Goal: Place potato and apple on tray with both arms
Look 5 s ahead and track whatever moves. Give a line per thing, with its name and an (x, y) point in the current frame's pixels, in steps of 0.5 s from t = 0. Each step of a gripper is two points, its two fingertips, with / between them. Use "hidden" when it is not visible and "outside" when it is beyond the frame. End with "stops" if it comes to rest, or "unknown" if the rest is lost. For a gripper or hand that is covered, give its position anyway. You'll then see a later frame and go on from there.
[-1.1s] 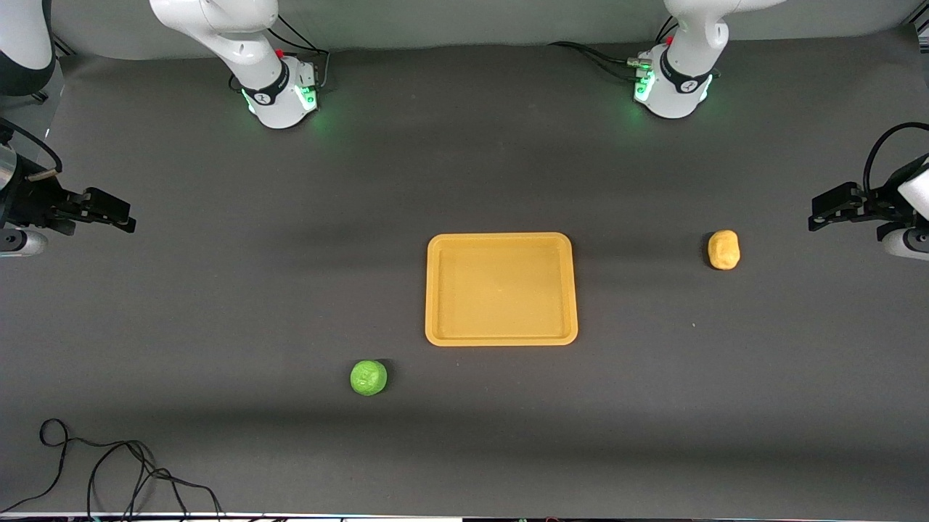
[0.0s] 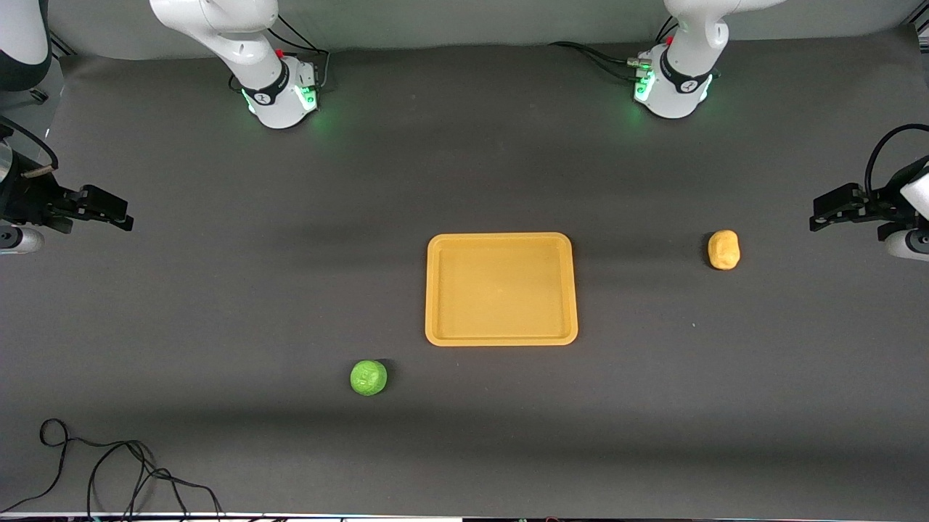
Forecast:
green apple: (369, 377) (369, 377) (369, 377) (369, 377) (369, 377) (369, 377) (369, 377) (368, 377) (368, 378) (367, 378) (335, 361)
yellow potato: (723, 249) (723, 249) (723, 249) (723, 249) (723, 249) (722, 251) (719, 259) (683, 267) (625, 276) (568, 284) (555, 287)
robot's left gripper: (815, 225)/(878, 234) (815, 225)/(878, 234) (808, 229)/(870, 238) (749, 280)/(796, 285) (715, 253)/(752, 258) (715, 237)/(745, 243) (715, 244)/(733, 248) (668, 263)/(687, 265) (567, 274)/(587, 274) (548, 276)/(567, 277) (542, 279)/(573, 280)
robot's right gripper: (72, 228)/(128, 226) (72, 228)/(128, 226) (97, 232)/(154, 229) (183, 254)/(240, 250) (263, 285)/(318, 283) (302, 310)/(353, 310) (323, 350)/(370, 349) (336, 366)/(378, 366) (337, 374)/(378, 374) (346, 376)/(383, 376) (340, 374)/(369, 375)

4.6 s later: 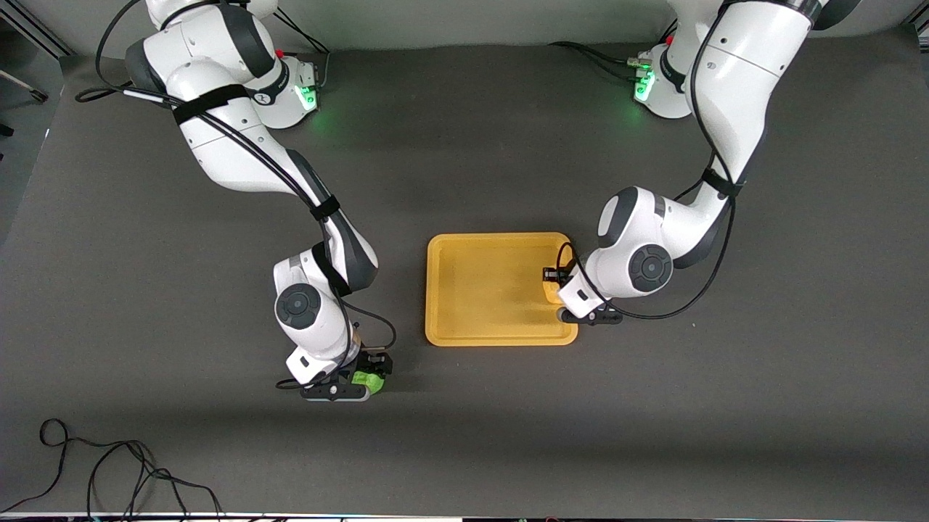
green apple: (367, 378) (327, 356) (308, 327) (368, 277) (473, 261) (489, 285) (491, 293) stops
robot's left gripper: (547, 277)/(566, 277) (542, 282)/(578, 284) (680, 261)/(730, 262) (762, 213)/(824, 216) (767, 213)/(828, 222) (787, 218)/(847, 226) (792, 218)/(854, 226) (791, 220)/(853, 229) (787, 229)/(848, 238) stops
robot's right gripper: (348, 376)/(382, 376) (330, 370)/(360, 370) (271, 316)/(307, 318) (353, 269)/(389, 272) (474, 243)/(507, 249) (473, 283)/(502, 289) (478, 291)/(505, 295) (472, 292)/(510, 297) (439, 253)/(487, 264) (295, 235)/(352, 242) (111, 224)/(169, 225)

